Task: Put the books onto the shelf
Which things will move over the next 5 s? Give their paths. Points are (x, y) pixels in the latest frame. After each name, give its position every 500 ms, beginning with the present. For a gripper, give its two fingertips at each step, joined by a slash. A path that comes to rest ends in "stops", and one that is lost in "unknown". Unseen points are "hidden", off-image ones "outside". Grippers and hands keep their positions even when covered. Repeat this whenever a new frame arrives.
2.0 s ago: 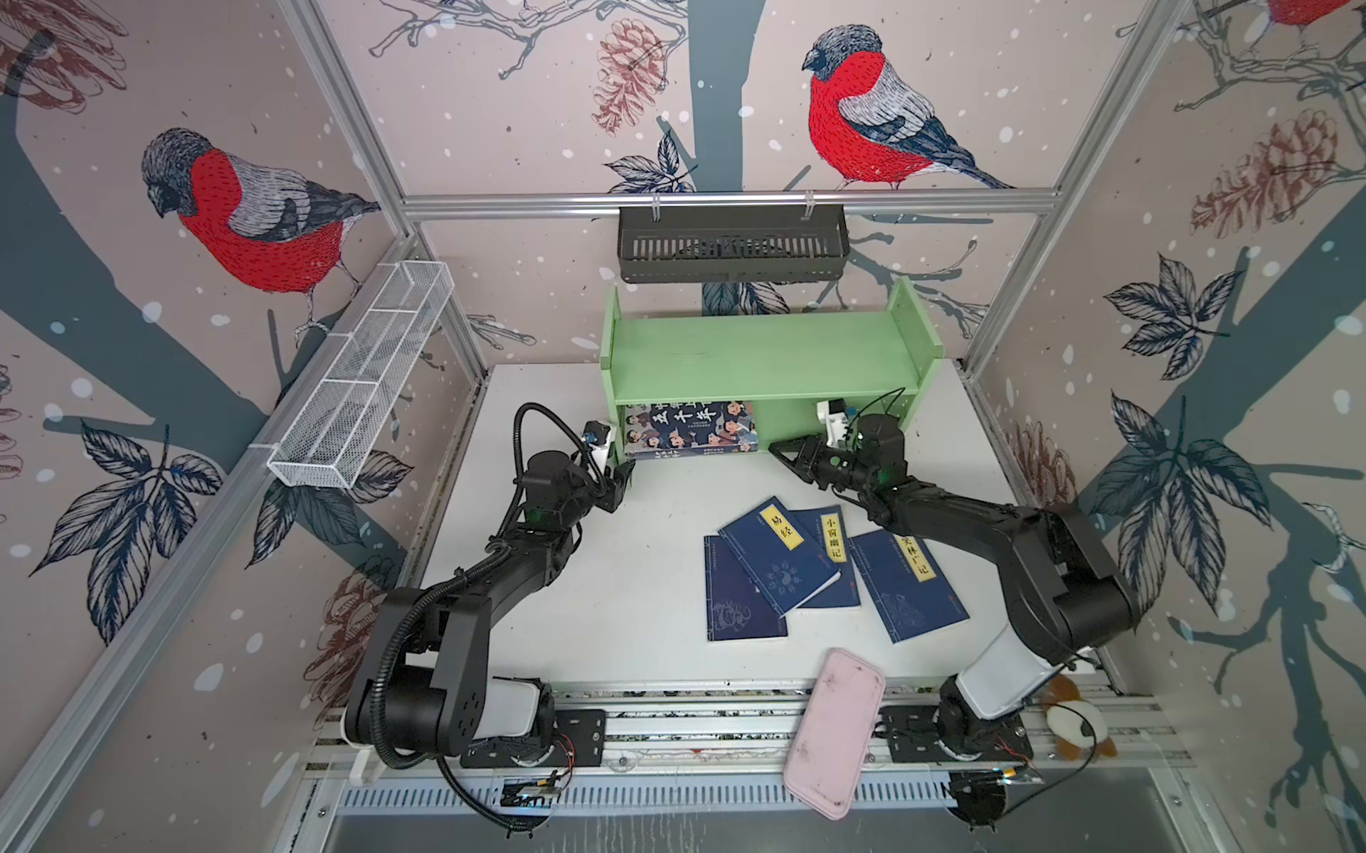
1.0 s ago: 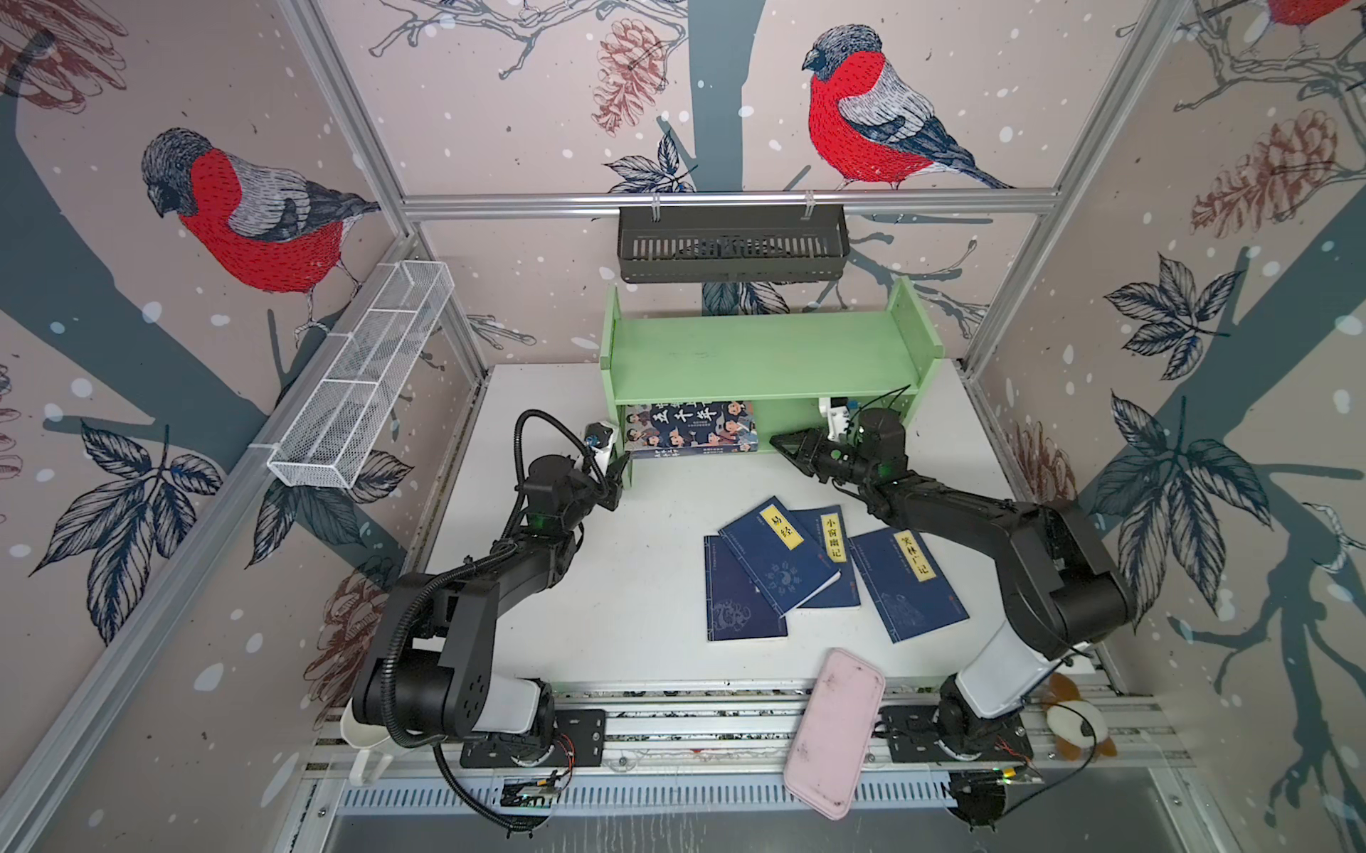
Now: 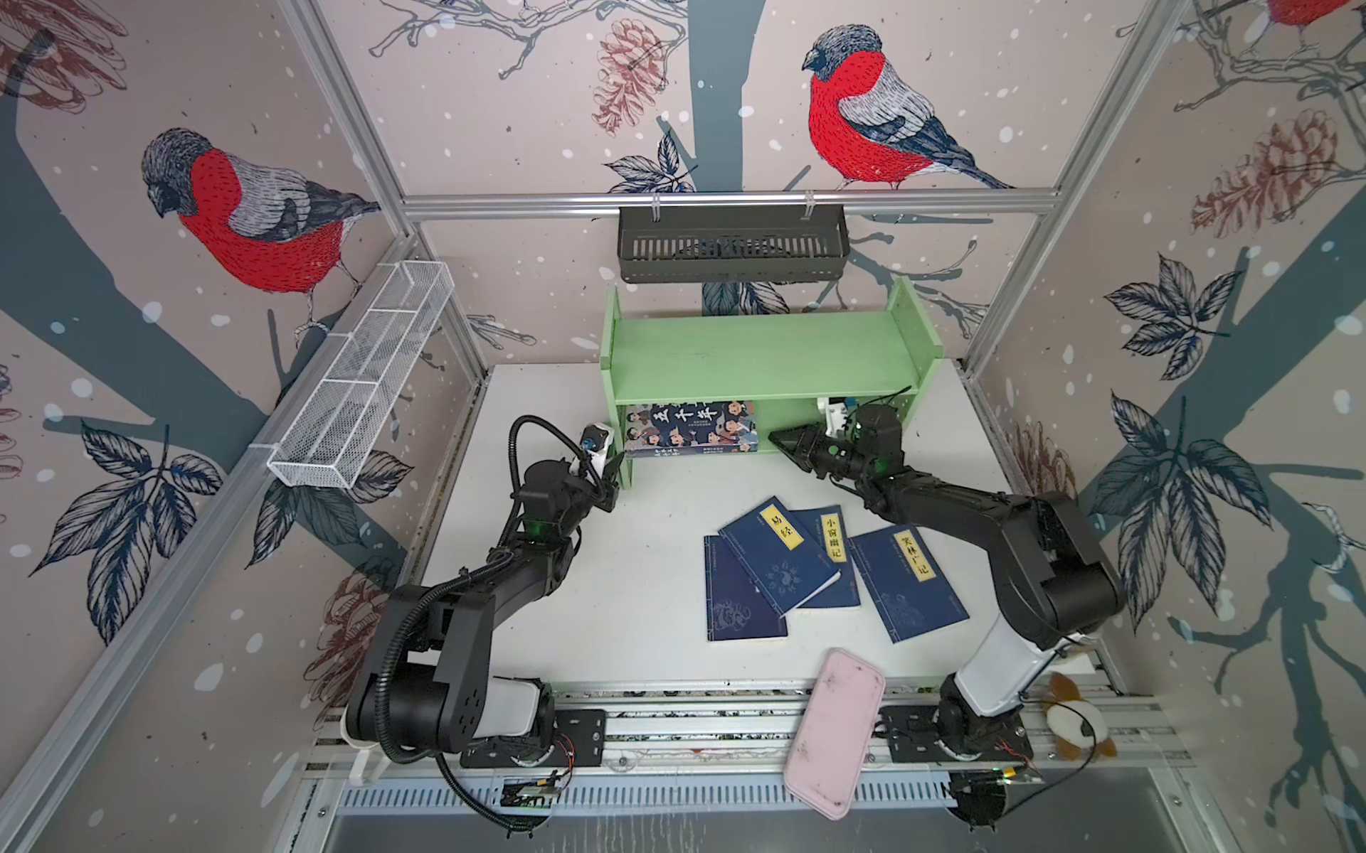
blue book with yellow label: (779, 554) (779, 554) (779, 554) (779, 554) (779, 554) (779, 554) (772, 556) (742, 561) (737, 561) (722, 561) (714, 558)
robot's left gripper: (610, 448)/(623, 454) (609, 453)/(626, 461) (611, 454)/(627, 462) (609, 448)/(628, 458) (615, 461)/(640, 477) (641, 507)/(660, 513) (641, 543)/(661, 537) (652, 548)/(670, 542) (674, 560)/(691, 557) stops
robot's right gripper: (770, 435)/(773, 439) (760, 437)/(763, 440) (756, 437)/(759, 440) (763, 439)/(767, 444) (787, 478)/(794, 483) (807, 523)/(821, 528) (804, 546)/(819, 550) (770, 558)/(784, 559) (772, 556)/(783, 558) (754, 561)/(761, 561) (744, 569)/(750, 569)

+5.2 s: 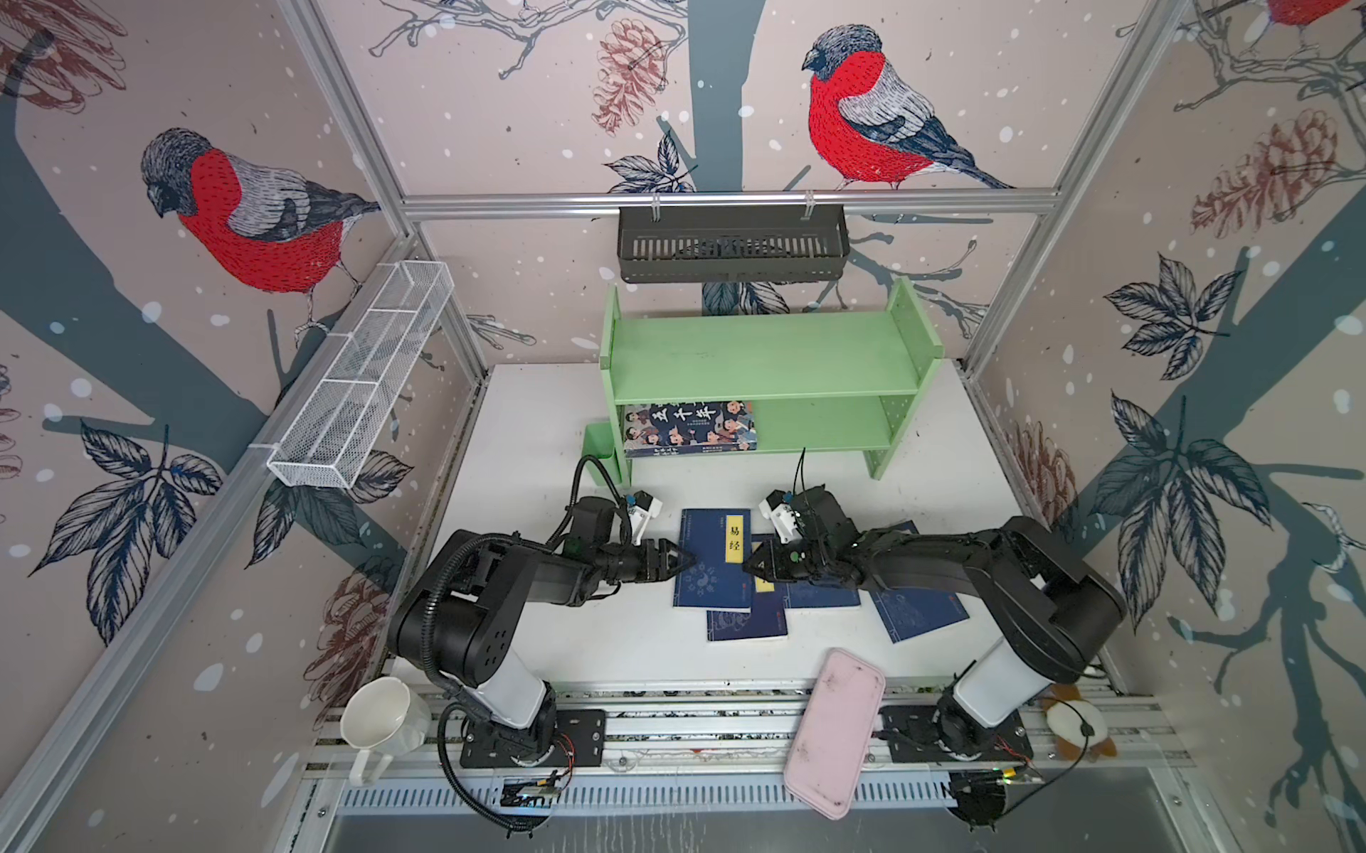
blue book with yellow label: (713, 557) (715, 557) (712, 559) (708, 562) (709, 563) (714, 563) (720, 562) (726, 554) (712, 557) (701, 553) (704, 519)
robot's left gripper: (680, 564)/(697, 561) (679, 567)/(697, 561) (678, 565)/(696, 558) (677, 568)/(694, 558) (672, 563)/(692, 555) (678, 567)/(694, 560) (676, 569)/(695, 562) (658, 527)/(678, 526) (668, 546)/(679, 544) (676, 539)/(677, 538) (680, 508)/(680, 509)
robot's right gripper: (743, 567)/(749, 568) (742, 564)/(748, 564) (742, 564)/(749, 564) (739, 570)/(746, 570) (743, 573)/(754, 573) (733, 566)/(744, 567) (746, 566)/(748, 567) (750, 552)/(752, 552) (738, 553)/(739, 553) (727, 550)/(731, 549) (766, 517)/(777, 510)

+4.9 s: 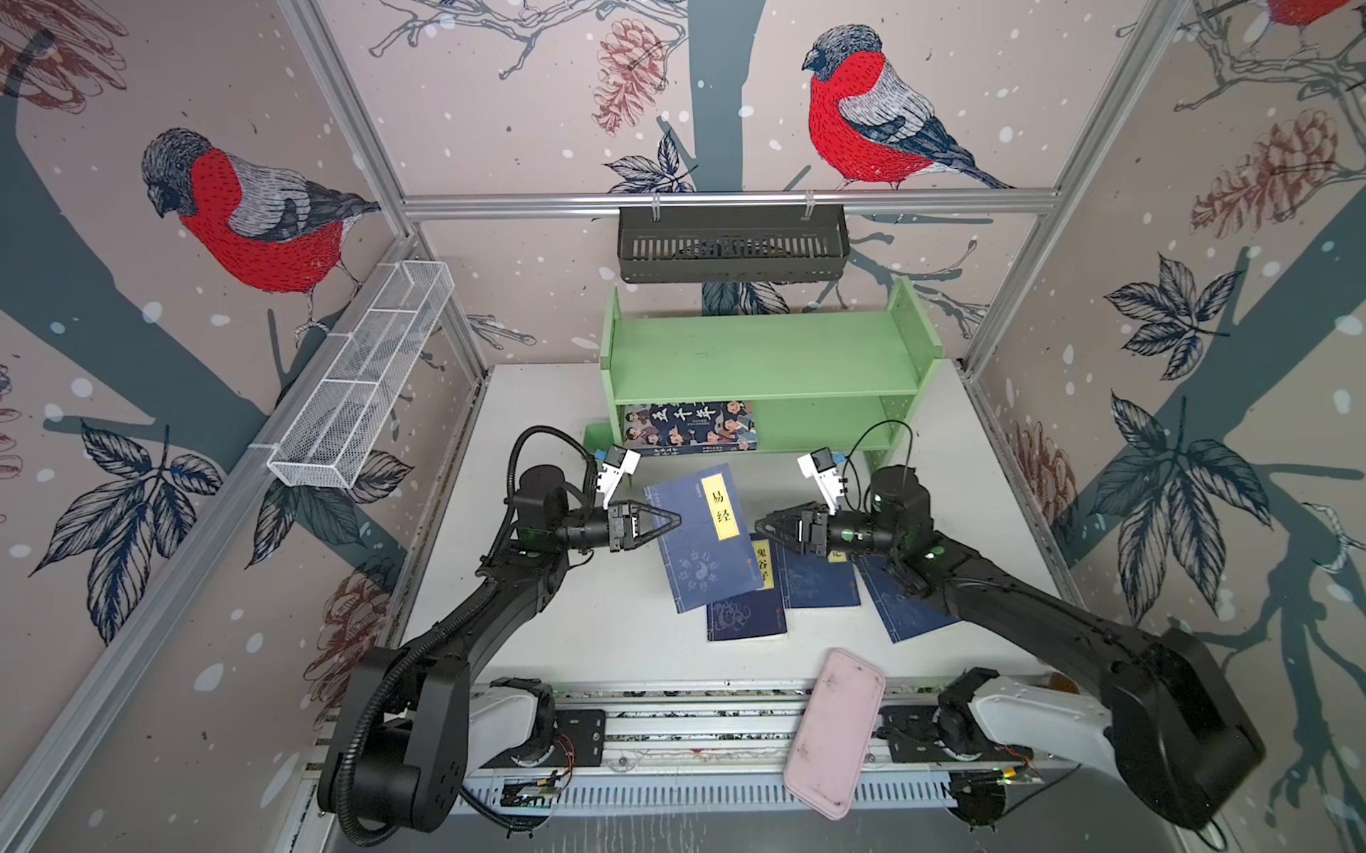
blue book with yellow label: (704, 537) (704, 451) (701, 401) (697, 385) (691, 382) (691, 389) (719, 374) (738, 378) (735, 420) (734, 421) (713, 419)
robot's left gripper: (679, 519)/(680, 520) (677, 433)/(678, 435) (671, 392)/(672, 393) (665, 379)/(665, 378) (660, 382)/(659, 382) (656, 388)/(656, 387) (656, 400)/(656, 400) (651, 403)/(653, 418) (657, 412)/(667, 429) (676, 431)/(682, 445) (679, 428)/(679, 429)
robot's right gripper: (757, 525)/(767, 519) (784, 505)/(795, 493) (749, 504)/(757, 490) (730, 480)/(740, 466) (705, 459)/(715, 446) (709, 437)/(712, 434) (739, 416)/(740, 414) (772, 414)/(772, 412) (779, 453)/(779, 450) (773, 453)/(773, 451) (765, 447)/(764, 438)

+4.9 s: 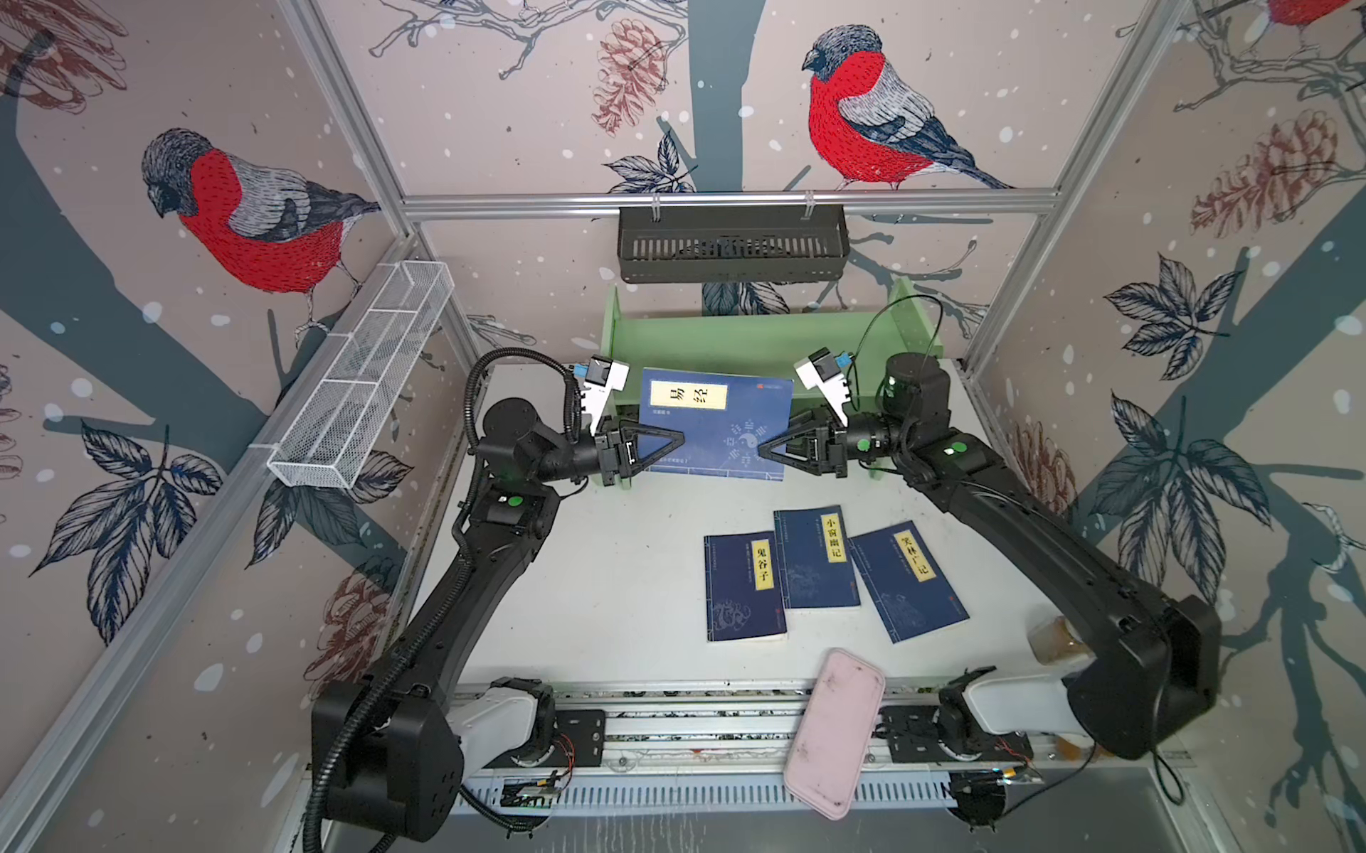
blue book with yellow label: (715, 422) (706, 405) (716, 366) (714, 340) (705, 349) (702, 355) (704, 356) (699, 357) (688, 359) stops
robot's left gripper: (681, 434)/(682, 436) (676, 417)/(677, 418) (654, 397)/(661, 402) (598, 346)/(633, 352) (583, 357)/(623, 361) (586, 359)/(626, 364) (574, 349)/(618, 354) (551, 351)/(596, 348) stops
robot's right gripper: (761, 449)/(759, 440) (760, 435)/(758, 429) (760, 395)/(759, 394) (749, 359)/(749, 360) (736, 364)/(737, 365) (733, 363)/(744, 369) (756, 354)/(779, 358) (738, 338)/(758, 342) (721, 346)/(739, 349) (714, 347)/(732, 349) (722, 355)/(744, 358)

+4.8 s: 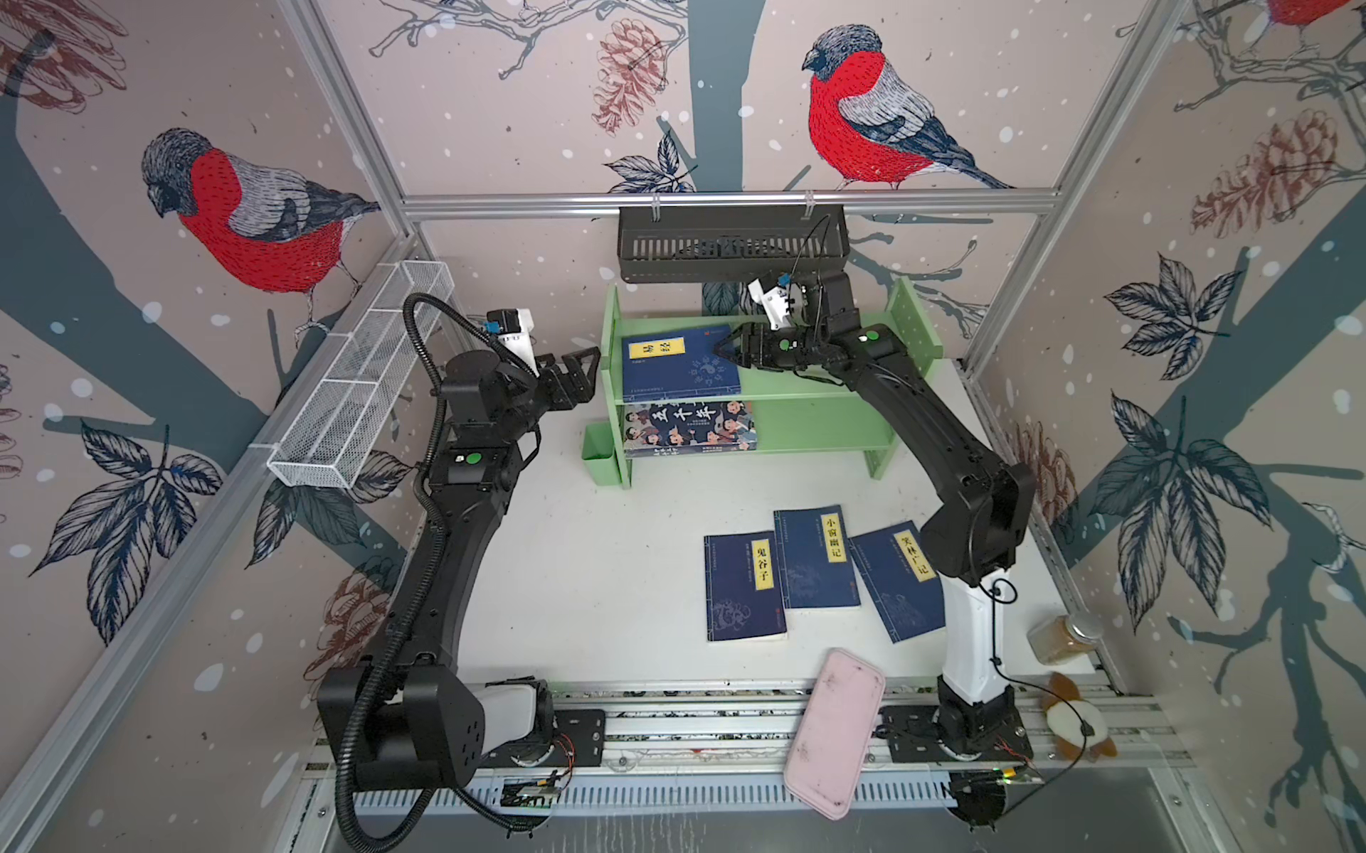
dark navy book with yellow label: (745, 586) (745, 586) (745, 586) (745, 586) (745, 586) (744, 586) (742, 585) (732, 584) (715, 582) stops
robot's left gripper: (555, 356)/(597, 351) (559, 364)/(600, 359) (562, 364)/(602, 359) (563, 365)/(603, 360) (560, 382)/(602, 378) (609, 504)/(634, 487) (635, 542)/(658, 525) (648, 557)/(672, 543) (652, 563)/(677, 553) (669, 570)/(689, 564) (675, 569)/(698, 564)
robot's right gripper: (714, 349)/(734, 352) (722, 366)/(743, 368) (713, 371)/(733, 374) (713, 371)/(733, 374) (760, 388)/(785, 386) (787, 530)/(811, 525) (770, 576)/(787, 577) (761, 589)/(770, 588) (744, 585)/(760, 585) (733, 582)/(747, 583) (743, 580)/(744, 580)

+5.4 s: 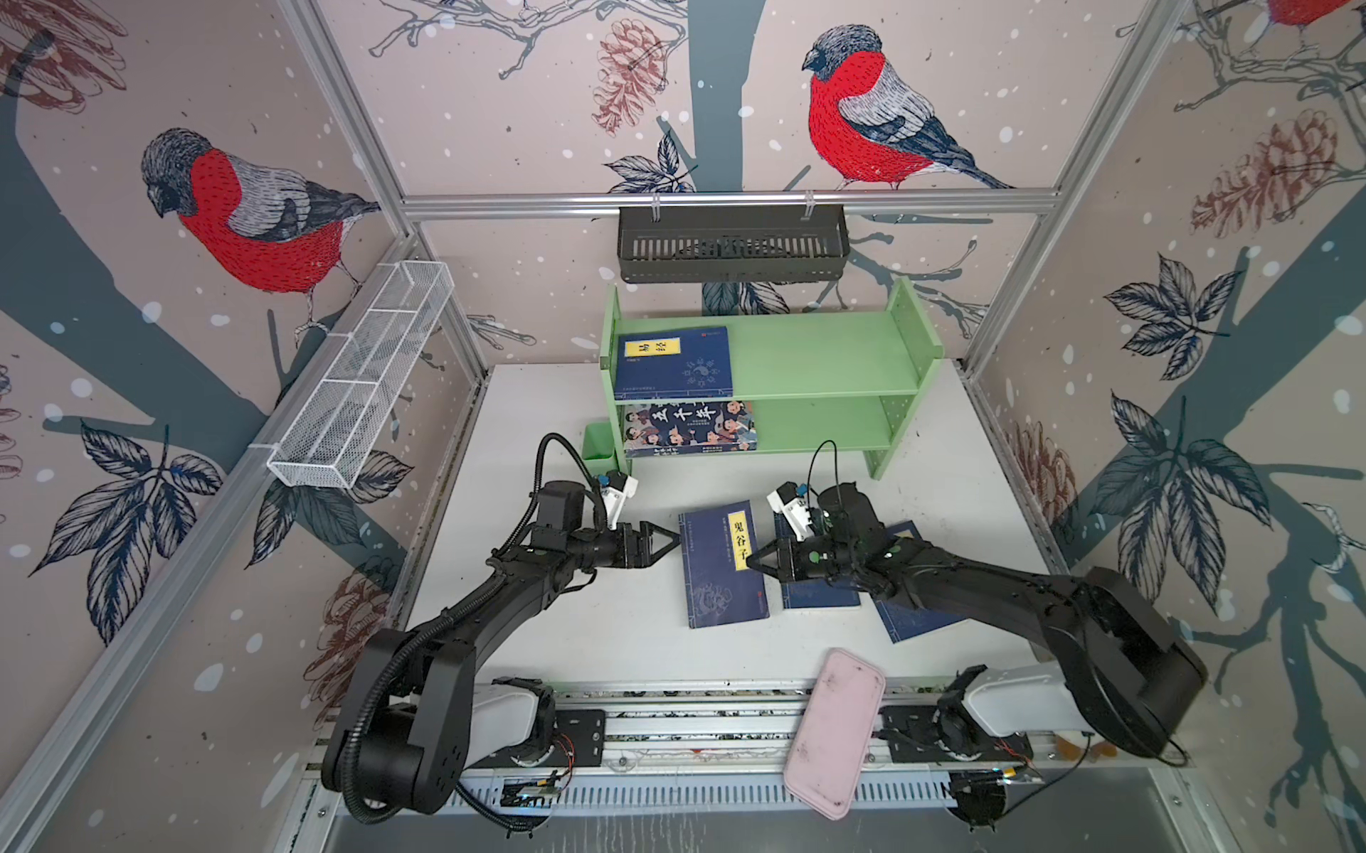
dark navy book with yellow label: (724, 563) (711, 565) (709, 542) (705, 444) (698, 379) (696, 372) (695, 374) (692, 377) (696, 375) (713, 382) (711, 395)
robot's left gripper: (654, 541)/(680, 540) (676, 539)/(684, 538) (684, 508)/(685, 508) (680, 410)/(681, 411) (661, 357)/(661, 357) (657, 356)/(657, 356) (656, 358)/(656, 357) (654, 366)/(654, 365) (658, 376)/(658, 373) (654, 380)/(660, 388) (663, 395)/(663, 396)
robot's right gripper: (748, 562)/(750, 562) (737, 557)/(738, 556) (738, 534)/(749, 523) (794, 477)/(809, 462) (779, 469)/(790, 455) (738, 446)/(746, 435) (725, 417)/(730, 410) (722, 408)/(722, 407) (729, 399)/(729, 397) (753, 402)/(753, 400) (750, 415)/(747, 404)

